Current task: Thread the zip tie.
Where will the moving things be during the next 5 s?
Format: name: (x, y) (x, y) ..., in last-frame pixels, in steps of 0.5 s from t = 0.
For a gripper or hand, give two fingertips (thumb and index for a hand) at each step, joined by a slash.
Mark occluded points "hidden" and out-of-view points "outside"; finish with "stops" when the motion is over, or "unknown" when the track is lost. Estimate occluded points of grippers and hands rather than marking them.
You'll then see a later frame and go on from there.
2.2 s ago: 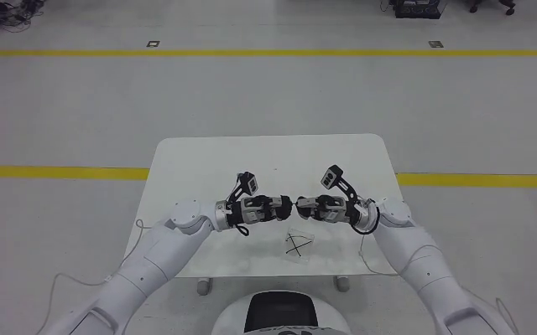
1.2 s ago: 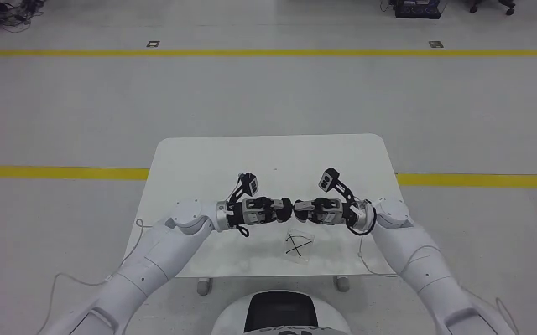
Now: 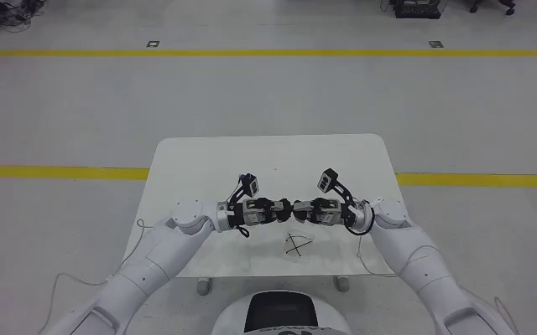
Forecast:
black zip tie: (290, 207) (290, 207) (289, 205) (286, 201) (280, 200) (273, 198) (266, 197) stops
robot's left gripper: (291, 206)/(291, 206) (291, 207)/(291, 206) (291, 205)/(291, 205) (287, 201)/(287, 201) (269, 204)/(269, 203) (263, 196)/(263, 196) stops
robot's right gripper: (291, 207)/(291, 208) (292, 207)/(292, 207) (295, 203)/(293, 206) (319, 179)/(301, 209) (317, 175)/(311, 204) (305, 182)/(311, 207) (297, 212)/(328, 217) (307, 226)/(335, 205) (307, 232)/(330, 205) (306, 244)/(325, 209) (307, 252)/(319, 213)

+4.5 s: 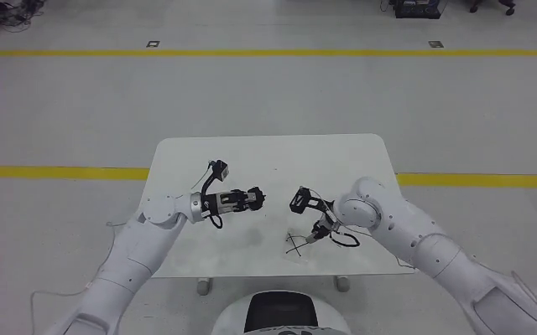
robot's right gripper: (306, 244)/(325, 209) (307, 252)/(319, 213) (307, 255)/(317, 214) (306, 259)/(312, 216) (301, 258)/(307, 217) (296, 249)/(299, 232) (294, 255)/(297, 238) (295, 253)/(297, 241) (295, 250)/(296, 242) (295, 248)/(296, 245) (296, 245)/(296, 245)

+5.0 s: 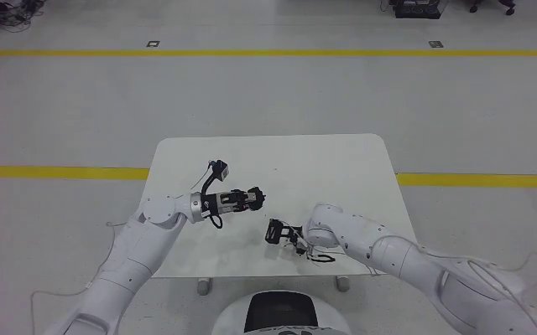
black zip tie: (263, 196) (263, 196) (263, 196) (263, 196) (263, 196) (263, 196) (280, 209) (284, 206) stops
black zip tie: (297, 243) (298, 236) (303, 225) (308, 212) (312, 198) (305, 197) (309, 189) (302, 192) stops
robot's left gripper: (263, 196)/(263, 196) (263, 196)/(263, 196) (263, 196)/(263, 196) (263, 196)/(263, 196) (263, 196)/(263, 196) (263, 196)/(263, 196) (280, 209)/(280, 209) (284, 206)/(284, 205) stops
robot's right gripper: (296, 245)/(296, 245) (296, 239)/(296, 239) (301, 224)/(301, 224) (303, 219)/(303, 218) (312, 197)/(312, 196) (305, 195)/(305, 195) (309, 187)/(309, 187) (301, 190)/(301, 190) stops

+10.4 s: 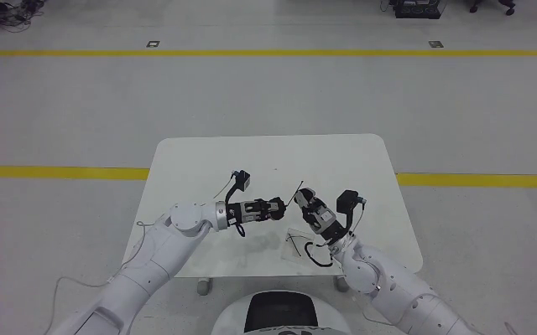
robot's right gripper: (295, 191)/(296, 191) (296, 190)/(296, 190) (297, 189)/(297, 189) (297, 194)/(297, 194) (291, 198)/(291, 198) (291, 197)/(292, 197) (290, 198)/(290, 197) (290, 197)/(290, 197) (287, 200)/(287, 200) (292, 199)/(292, 199) (293, 199)/(294, 199)

